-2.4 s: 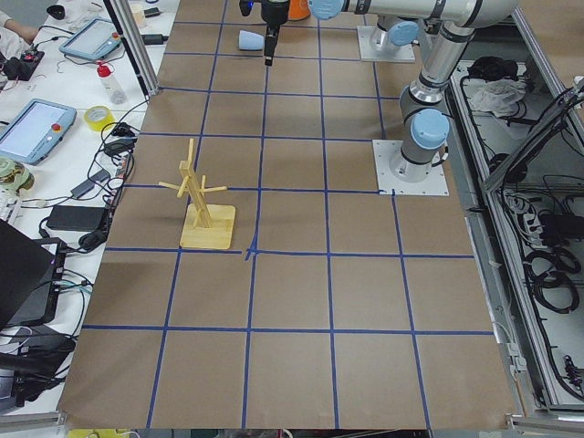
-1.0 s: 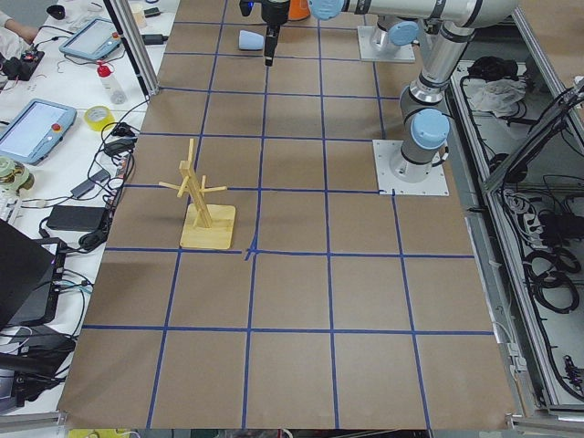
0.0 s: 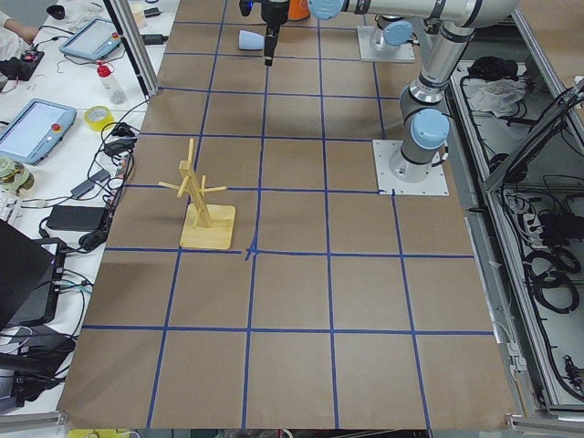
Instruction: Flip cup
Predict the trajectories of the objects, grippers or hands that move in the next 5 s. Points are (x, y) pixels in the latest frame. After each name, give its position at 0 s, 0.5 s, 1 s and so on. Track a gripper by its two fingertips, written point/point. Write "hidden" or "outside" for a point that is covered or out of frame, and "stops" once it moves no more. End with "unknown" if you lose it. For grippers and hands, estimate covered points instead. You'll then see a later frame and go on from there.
light blue cup: (251, 41) (251, 41) (251, 41) (251, 41) (248, 45) (246, 48) (247, 60) (251, 79) (254, 91) stops
robot's right gripper: (249, 2)/outside (249, 29)/(252, 17) (248, 43)/(251, 31) (249, 50)/(252, 39) (248, 49)/(251, 40) (249, 53)/(245, 44) (254, 69)/(241, 61) (259, 87)/(242, 81) (265, 96)/(247, 92) stops

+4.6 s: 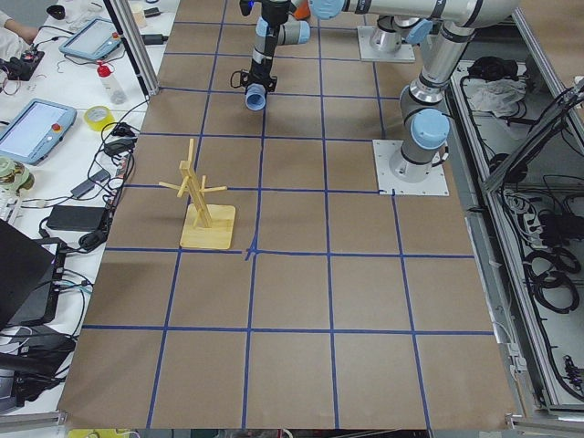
robot's left gripper: (269, 67)/(272, 50) (269, 67)/(272, 50) (271, 67)/(274, 50) (267, 69)/(270, 49) (257, 84)/(258, 61) (254, 89)/(253, 65) (252, 101)/(249, 78) (251, 105)/(248, 82) (255, 102)/(250, 80) (254, 102)/(249, 80) (251, 98)/(247, 85)
robot's right gripper: (264, 100)/(247, 96) (266, 96)/(245, 91) (271, 68)/(249, 61) (288, 25)/(267, 15) (288, 2)/outside outside outside outside outside outside outside

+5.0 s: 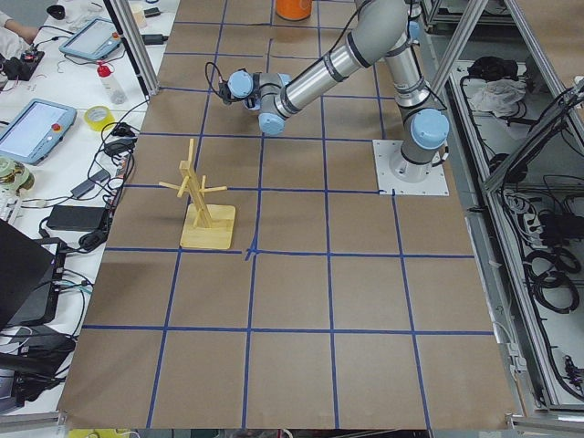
light blue cup: (253, 95) (246, 92) (240, 89) (234, 95) (229, 109) (222, 124) (212, 140) (212, 147) stops
robot's left gripper: (251, 99)/(247, 84) (247, 90)/(246, 87) (236, 79)/(235, 77) (231, 90)/(230, 88) (228, 107)/(228, 106) (218, 126)/(219, 124) (211, 135)/(211, 133) (214, 140)/(215, 138) (215, 143)/(218, 137) (214, 141)/(221, 124) (230, 112)/(234, 95)

